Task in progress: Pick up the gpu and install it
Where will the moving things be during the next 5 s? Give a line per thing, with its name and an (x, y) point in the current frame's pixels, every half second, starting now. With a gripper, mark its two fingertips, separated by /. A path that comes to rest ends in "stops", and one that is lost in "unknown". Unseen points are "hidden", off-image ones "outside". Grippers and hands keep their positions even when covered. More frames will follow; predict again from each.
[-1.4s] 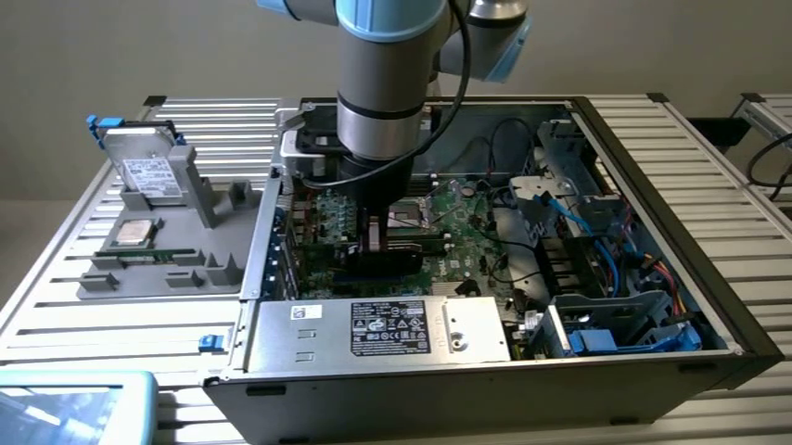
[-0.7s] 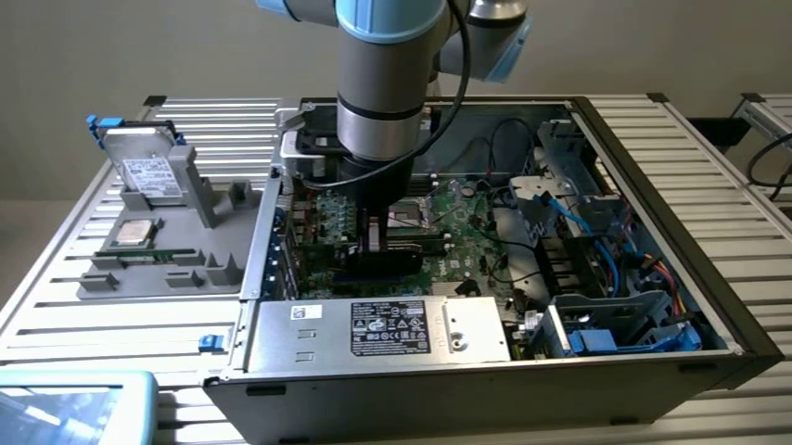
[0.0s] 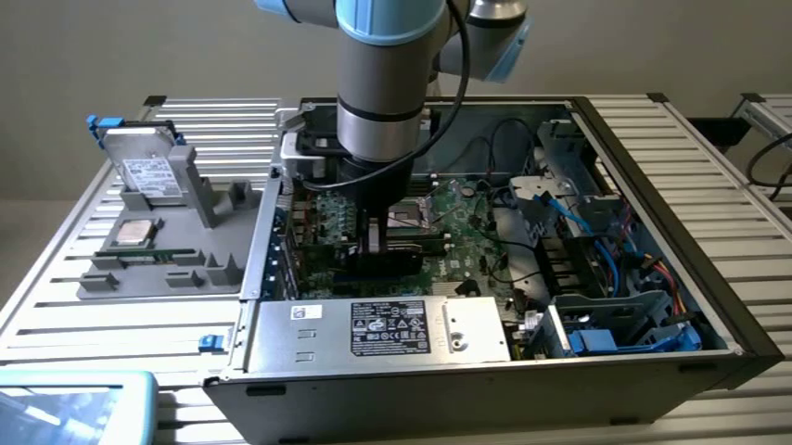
gripper: (364, 255)/(365, 267) (365, 256)/(365, 267) (365, 256)/(365, 267) (365, 256)/(365, 267) (365, 250)/(367, 270) (367, 241)/(368, 262) (366, 230)/(368, 250) (366, 217)/(368, 238) stops

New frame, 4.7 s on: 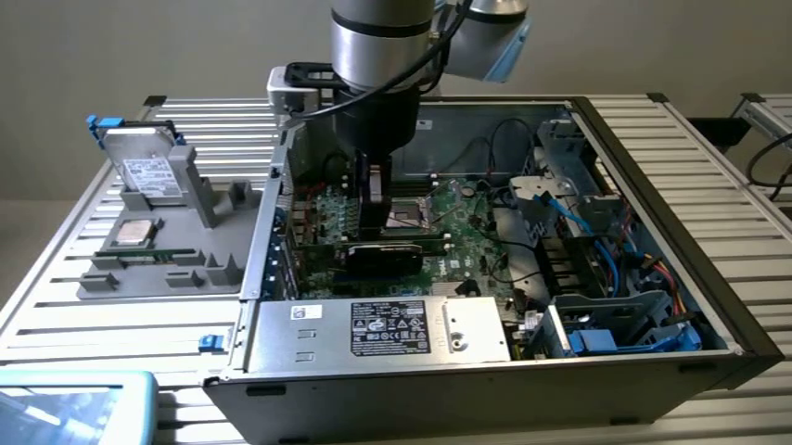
gripper: (366, 214)/(368, 235) (366, 218)/(367, 229) (364, 224)/(364, 225) (356, 229)/(356, 230) (352, 233)/(352, 234) (348, 235)/(348, 236) (348, 237)/(348, 238) (348, 241)/(348, 242) (349, 244)/(349, 246) (348, 237)/(348, 238) (362, 234)/(362, 235)

